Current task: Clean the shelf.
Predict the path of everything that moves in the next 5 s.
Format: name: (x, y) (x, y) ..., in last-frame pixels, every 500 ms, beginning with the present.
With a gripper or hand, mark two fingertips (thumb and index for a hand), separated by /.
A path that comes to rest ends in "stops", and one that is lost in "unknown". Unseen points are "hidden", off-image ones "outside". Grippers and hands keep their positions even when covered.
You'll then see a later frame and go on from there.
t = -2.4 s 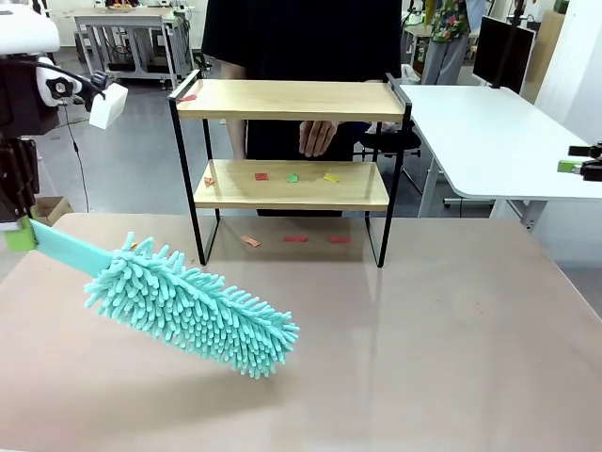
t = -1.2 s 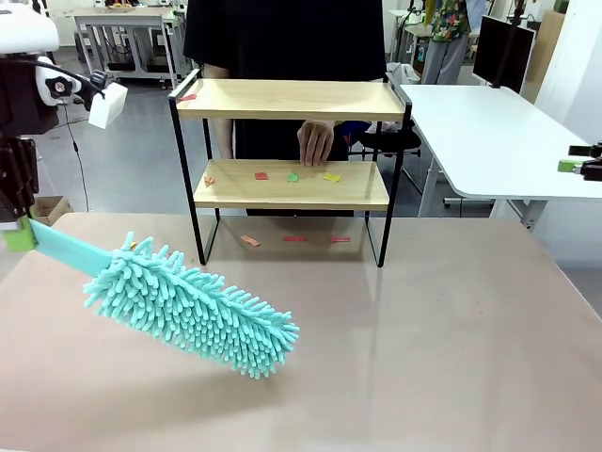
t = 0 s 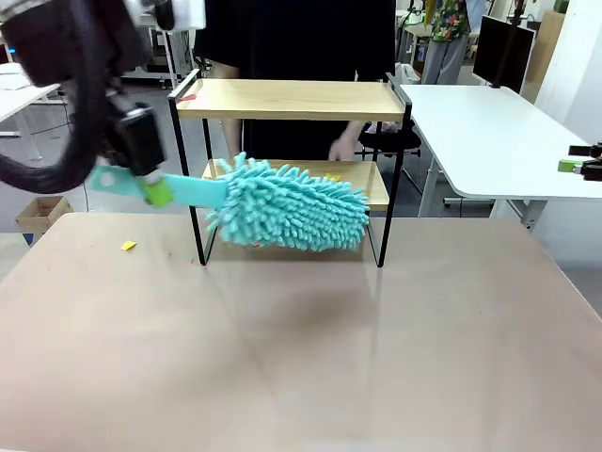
turquoise microfiber duster: (243, 202) (278, 190) (314, 178) (349, 166) (352, 160) (358, 162) (366, 172) (370, 179) (364, 183) (325, 181) (253, 177)
hand on the right: (330, 162)/(337, 173) outside outside outside outside outside outside outside outside outside (352, 186)/(356, 201)
robot's left gripper: (165, 201)/(160, 199) (241, 178)/(232, 178) (257, 181)/(249, 182) (334, 183)/(324, 184) (363, 188)/(355, 190) (371, 192)/(363, 195) (386, 198)/(379, 200) (388, 217)/(380, 219) (388, 218)/(381, 219) (348, 220)/(341, 221) (252, 215)/(245, 216)

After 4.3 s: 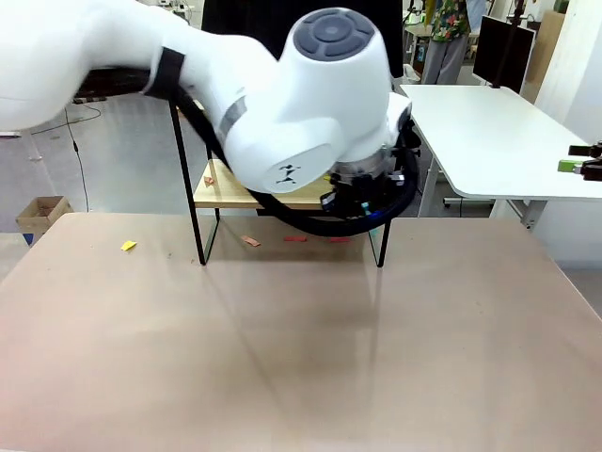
turquoise microfiber duster: (354, 183) (282, 179) (231, 174) (212, 169) (216, 162) (250, 160) (221, 180) (165, 221) (145, 284) (134, 297) (135, 301)
yellow paper scrap: (328, 177) hidden hidden (170, 242) stops
small orange paper scrap: (209, 181) hidden hidden (138, 246) (138, 246) hidden (138, 246) (138, 246) hidden (138, 246) (138, 246)
robot's left gripper: (374, 219)/(367, 221) (295, 219)/(288, 220) (194, 207)/(186, 207) (193, 199)/(185, 199) (203, 195)/(195, 195) (221, 184)/(213, 185) (174, 214)/(168, 214) (77, 240)/(73, 237) (18, 283)/(17, 276) (14, 281)/(14, 273) (13, 284)/(13, 277)

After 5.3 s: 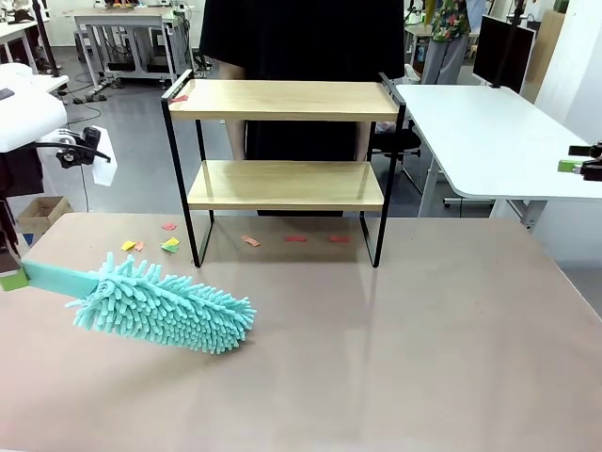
turquoise microfiber duster: (135, 303) (135, 303) (135, 303) (135, 303) (135, 303) (186, 293) (237, 283) (285, 285) (290, 285) (308, 273) (326, 254)
hand on the left: (246, 186)/(242, 201) (255, 193)/(250, 208) (263, 201)/(259, 215) (270, 207)/(265, 221) (271, 206)/(266, 221) outside outside outside outside outside outside
robot's left gripper: (13, 284)/(13, 277) (13, 284)/(13, 277) (13, 284)/(13, 277) (13, 284)/(13, 277) (13, 284)/(13, 277) (40, 292)/(39, 285) (154, 302)/(147, 298) (255, 316)/(246, 314) (265, 316)/(255, 315) (305, 303)/(296, 304) (342, 292)/(333, 294)

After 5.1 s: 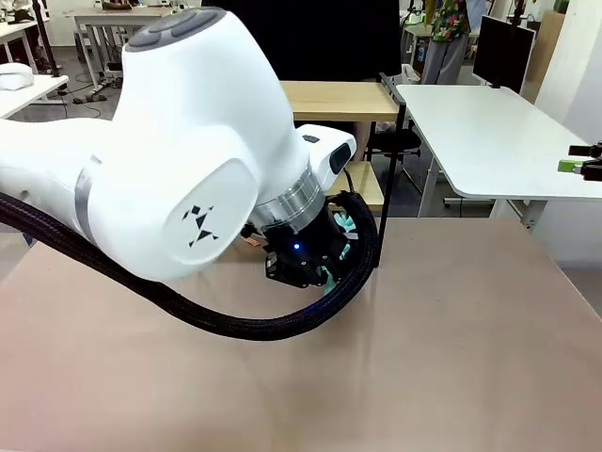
turquoise microfiber duster: (329, 250) (338, 249) (340, 245) (338, 242) (344, 248) (343, 250) (337, 248) (307, 246) (255, 241) (221, 236) (227, 235)
robot's left gripper: (346, 288)/(337, 290) (356, 289)/(347, 290) (356, 286)/(349, 287) (350, 272)/(343, 274) (356, 284)/(349, 286) (369, 292)/(363, 293) (361, 292)/(355, 294) (316, 286)/(310, 287) (257, 279)/(251, 279) (200, 268)/(193, 268) (202, 267)/(195, 267)

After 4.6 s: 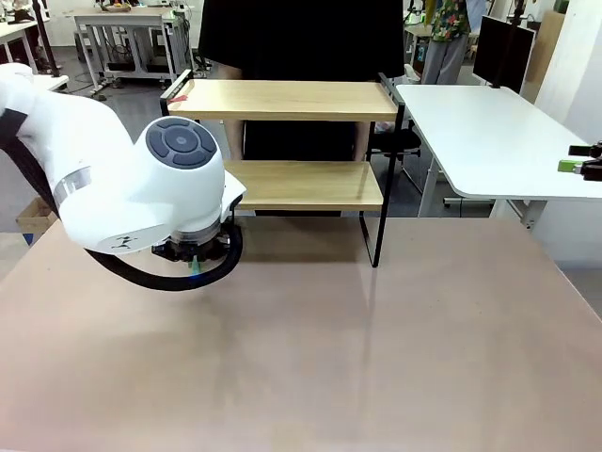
turquoise microfiber duster: (215, 234) (230, 236) (244, 237) (258, 238) (214, 252) (135, 256) (103, 260) (101, 268) (102, 269) (116, 259) (179, 229)
robot's left gripper: (200, 263)/(193, 263) (202, 268)/(195, 268) (218, 267)/(211, 266) (220, 264)/(215, 261) (139, 270)/(136, 266) (24, 260)/(22, 256) outside outside outside outside (43, 238)/(44, 232)
robot's right gripper: (569, 152)/(560, 165) (569, 152)/(560, 165) (569, 152)/(560, 165) (569, 152)/(560, 165) (569, 152)/(560, 165) (569, 152)/(560, 165) (569, 152)/(560, 165) (569, 152)/(560, 165) (569, 152)/(560, 165) (568, 145)/(563, 159) (546, 147)/(557, 161)

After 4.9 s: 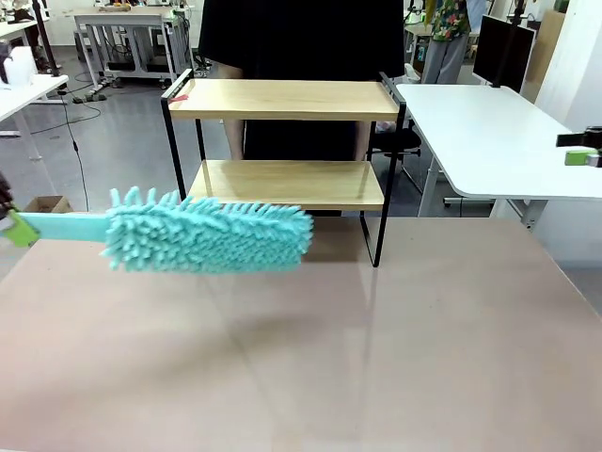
turquoise microfiber duster: (166, 231) (233, 224) (287, 229) (288, 234) (288, 234) (287, 234) (286, 234) (285, 234) stops
robot's left gripper: (24, 241)/(25, 235) (107, 230)/(108, 224) (154, 245)/(156, 238) (156, 249)/(158, 242) (155, 248)/(157, 241) (155, 248)/(157, 241) (155, 248)/(157, 241) (155, 248)/(156, 241) (152, 248)/(154, 242) (152, 248)/(154, 242) (147, 254)/(153, 233)
robot's right gripper: (555, 143)/(564, 157) (507, 164)/(521, 177) (503, 168)/(516, 180) (495, 164)/(515, 182) (462, 171)/(499, 195) (423, 206)/(449, 230) (401, 210)/(424, 231) (366, 221)/(389, 242) (362, 234)/(366, 238) stops

